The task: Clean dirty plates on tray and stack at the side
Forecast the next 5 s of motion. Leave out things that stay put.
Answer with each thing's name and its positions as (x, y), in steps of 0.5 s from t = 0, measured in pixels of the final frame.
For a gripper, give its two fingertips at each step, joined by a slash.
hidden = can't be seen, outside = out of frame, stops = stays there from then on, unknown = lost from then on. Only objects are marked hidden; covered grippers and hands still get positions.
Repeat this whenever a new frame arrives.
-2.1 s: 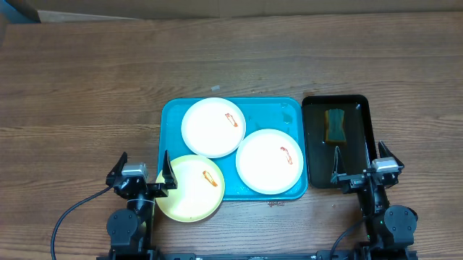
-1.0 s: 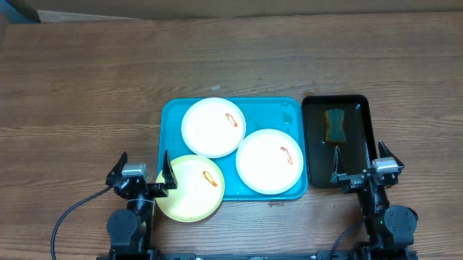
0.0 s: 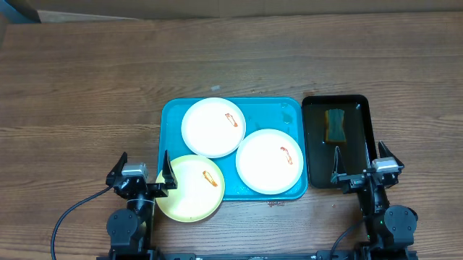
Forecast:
robot's left gripper: (127, 154)/(165, 152) (138, 150)/(176, 154) (131, 140)/(176, 152) (166, 113)/(197, 109) (208, 147)/(221, 144) (229, 160)/(239, 159) (226, 166)/(241, 165) (232, 162)/(242, 161) (233, 163)/(241, 162) (233, 164)/(238, 165) (235, 166)/(242, 166)
robot's right gripper: (337, 148)/(378, 143) (338, 148)/(378, 143) (338, 148)/(378, 143) (338, 148)/(378, 143) (337, 148)/(378, 143) (338, 148)/(378, 143) (338, 147)/(378, 143) (348, 143)/(391, 139) (334, 118)/(373, 120) (322, 117)/(357, 122) (331, 108)/(364, 118)

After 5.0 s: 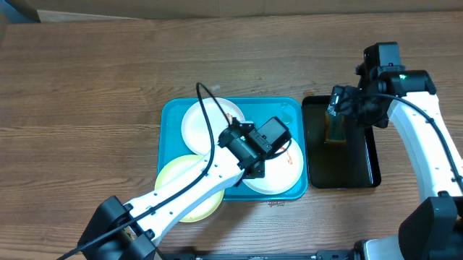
robot's left gripper: (235, 166)/(242, 166) (230, 160)/(243, 159) (233, 158)/(246, 157) (227, 158)/(249, 156) (225, 164)/(244, 163) (225, 168)/(240, 167) (230, 166)/(241, 165) (233, 167)/(240, 166) stops
robot's right gripper: (331, 108)/(364, 118) (328, 113)/(355, 123) (326, 114)/(349, 123) (325, 118)/(347, 126) (335, 137)/(341, 139) (327, 121)/(351, 128) (329, 118)/(352, 125) (329, 118)/(352, 125) (329, 118)/(352, 125) (328, 118)/(351, 123) (330, 125)/(348, 129)

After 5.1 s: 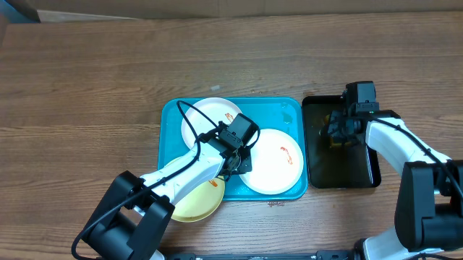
green and yellow sponge: (337, 131) (336, 133) (341, 126) (332, 135) (332, 133) (334, 133) (318, 138) (293, 146) (287, 152) (285, 154) (272, 154)
robot's right gripper: (332, 126)/(346, 129) (337, 131)/(341, 132) (344, 125)/(344, 125) (338, 133)/(338, 133) (342, 128)/(342, 128) (343, 128)/(343, 128) (316, 136)/(316, 136) (291, 143)/(291, 143) (291, 149)/(291, 149) (286, 153)/(286, 153) (271, 166)/(271, 166)

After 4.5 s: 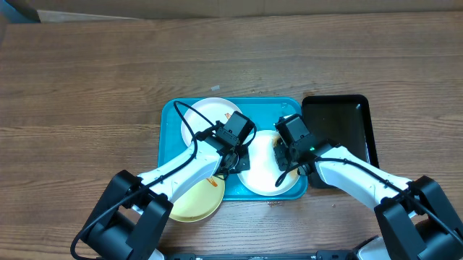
white plate: (268, 163) (268, 163) (268, 163) (268, 163) (268, 163) (268, 164) (266, 151) (283, 122) (316, 115) (345, 122) (345, 123)
green and yellow sponge: (285, 154) (272, 154) (299, 135) (330, 130) (336, 135) (336, 134) (336, 134) (336, 134) hidden hidden hidden
robot's left gripper: (236, 165)/(236, 165) (235, 165)/(235, 165) (234, 165)/(237, 165) (231, 166)/(240, 164) (229, 166)/(241, 164) (234, 166)/(236, 166) (233, 157)/(233, 157) (238, 112)/(238, 112) (290, 117)/(290, 117) (324, 114)/(324, 114) (331, 117)/(331, 117)
robot's right gripper: (286, 153)/(286, 153) (271, 166)/(271, 166) (296, 126)/(296, 126) (335, 128)/(336, 128) (337, 101)/(358, 107) (379, 91)/(411, 110) stops

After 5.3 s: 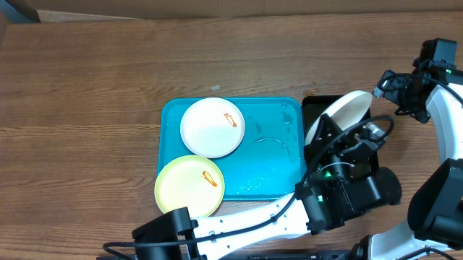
white plate: (339, 120) (327, 147) (251, 88) (183, 97) (116, 107) stops
white plate: (213, 128) (213, 128) (213, 128) (213, 128) (213, 128) (213, 128) (213, 128) (213, 128) (213, 128) (217, 128) (225, 128)
robot's left gripper: (323, 115)/(323, 115) (303, 129)/(303, 129) (214, 90)/(214, 90) (97, 111)/(97, 111) (85, 126)/(91, 119) (119, 123)/(132, 109) (168, 137)/(184, 132) (175, 134)/(187, 132) (181, 133)/(184, 132) (184, 135)/(187, 135) (194, 137)/(197, 137)

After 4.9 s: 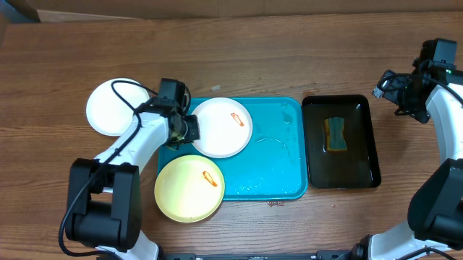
white plate: (221, 128) (243, 131) (244, 136) (246, 139) stops
robot's left gripper: (190, 136)/(192, 136) (210, 141)/(215, 141) (211, 135)/(218, 135) (213, 137)/(217, 137) (213, 134)/(219, 134) (213, 133)/(219, 133) (213, 135)/(219, 135) stops
robot's right gripper: (379, 91)/(410, 110) (379, 91)/(410, 110) (379, 91)/(410, 110) (379, 91)/(410, 110) (379, 91)/(410, 110) (377, 82)/(407, 102) (350, 96)/(375, 111) (322, 123)/(350, 129) (324, 124)/(348, 130) (325, 128)/(346, 133) (331, 124)/(338, 126)

